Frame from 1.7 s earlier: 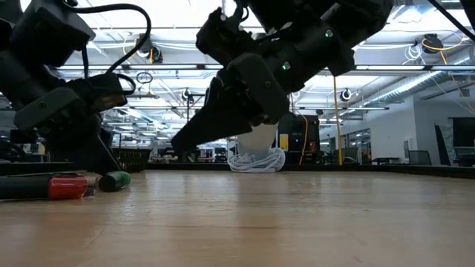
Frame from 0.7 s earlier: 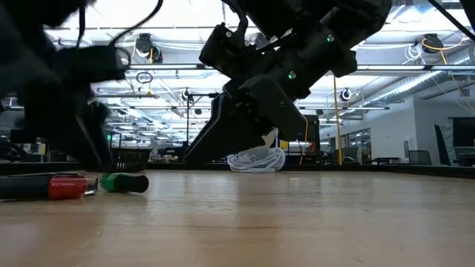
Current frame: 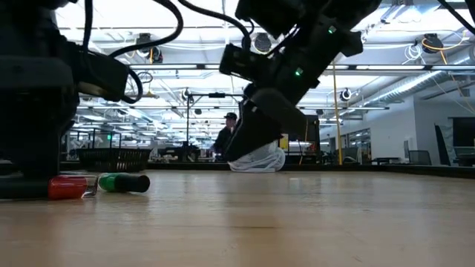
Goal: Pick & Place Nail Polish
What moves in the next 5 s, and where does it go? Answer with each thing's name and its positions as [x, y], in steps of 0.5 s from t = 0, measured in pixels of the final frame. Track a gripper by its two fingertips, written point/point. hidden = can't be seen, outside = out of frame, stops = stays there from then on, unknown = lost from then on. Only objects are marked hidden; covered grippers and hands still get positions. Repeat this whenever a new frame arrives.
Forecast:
robot's left gripper: [43, 195]/[40, 201] [17, 194]/[5, 203] [23, 182]/[1, 191] [49, 176]/[24, 187] [52, 177]/[20, 188] [43, 180]/[6, 190] [50, 180]/[13, 189] [68, 177]/[47, 185] [54, 183]/[51, 183] [49, 191]/[44, 193] [54, 190]/[39, 198]

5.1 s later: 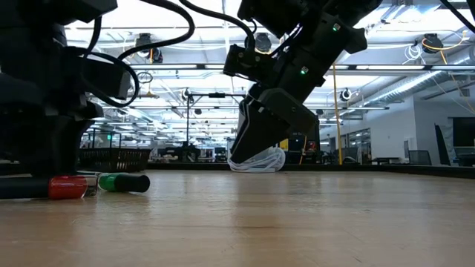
taupe nail polish bottle: [72, 179] [71, 179] [79, 171] [120, 101] [145, 82] [149, 89] [130, 112] [117, 128] hidden hidden hidden
robot's left gripper: [56, 190]/[41, 197] [58, 194]/[51, 197] [65, 189]/[62, 191] [116, 104]/[115, 104] [144, 92]/[144, 91] [150, 94]/[151, 93] [117, 125]/[119, 125] [112, 135]/[114, 135] [111, 137]/[116, 136] [106, 137]/[120, 135] [126, 130]/[137, 126]
robot's right gripper: [234, 161]/[234, 156] [235, 162]/[235, 156] [235, 162]/[235, 156] [239, 156]/[238, 150] [237, 144]/[232, 142] [243, 82]/[235, 87] [292, 46]/[287, 53] [296, 43]/[290, 51] [297, 46]/[291, 54] stops

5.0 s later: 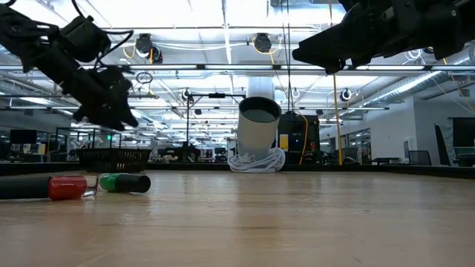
red nail polish bottle: [49, 187] [49, 187] [49, 187] [49, 187] [50, 187] [55, 187] [56, 187] [60, 186] [61, 186] [63, 136] [87, 98]
robot's left gripper: [126, 130]/[137, 126] [139, 115]/[135, 101] [106, 102]/[77, 82] [84, 150]/[47, 148] [53, 183]/[18, 191] [64, 194]/[31, 207] [65, 195]/[27, 208] [41, 202]/[26, 207] [33, 205]/[27, 207] [56, 153]/[49, 154] [87, 104]/[81, 104]

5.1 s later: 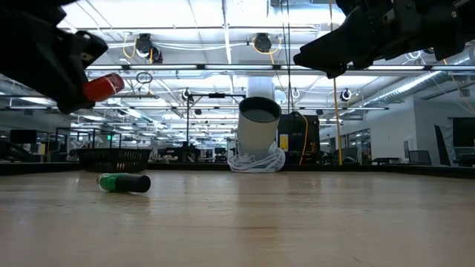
red nail polish bottle: [93, 91] [115, 69] [117, 46] hidden hidden [128, 79] [125, 86] [125, 91] [137, 87] stops
robot's left gripper: [89, 105]/[84, 104] [121, 82]/[120, 81] [100, 45]/[96, 41] outside outside [129, 84]/[130, 84] [118, 89]/[120, 89] [128, 100]/[130, 99] [138, 103]/[138, 102] [124, 47]/[120, 44] [137, 62]/[136, 59]

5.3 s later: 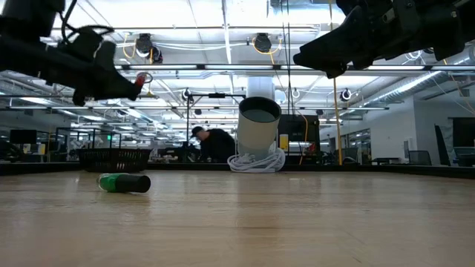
green nail polish bottle: [124, 182] [124, 182] [124, 182] [124, 182] [124, 182] [124, 182] [130, 182] [140, 182] [140, 181] [143, 180] [146, 179]
red nail polish bottle: [138, 86] [122, 120] hidden hidden hidden hidden hidden hidden hidden hidden hidden
robot's left gripper: [139, 90]/[141, 89] [122, 125]/[125, 124] [114, 135]/[118, 133] [116, 138]/[128, 133] [145, 66]/[131, 48] [142, 71]/[123, 60] [141, 158]/[109, 166] [147, 180]/[120, 188] [147, 183]/[121, 189] [138, 186]/[129, 189] [120, 196]/[109, 199]

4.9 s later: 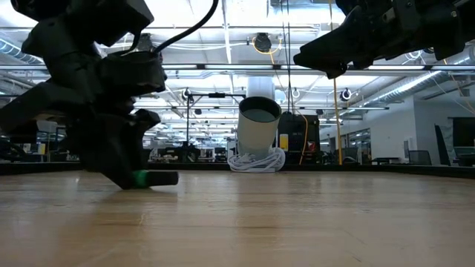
green nail polish bottle: [148, 179] [141, 178] [138, 178] [146, 156] [159, 120] [165, 89] [156, 65] [148, 42] [130, 105] [121, 122] hidden
robot's left gripper: [126, 193]/[115, 197] [108, 201]/[97, 204] [113, 198]/[104, 200] [115, 187]/[108, 189] [137, 169]/[130, 172] [167, 61]/[161, 59] outside [147, 49]/[148, 45] [127, 109]/[132, 107] [117, 133]/[122, 131] [113, 137]/[123, 134]

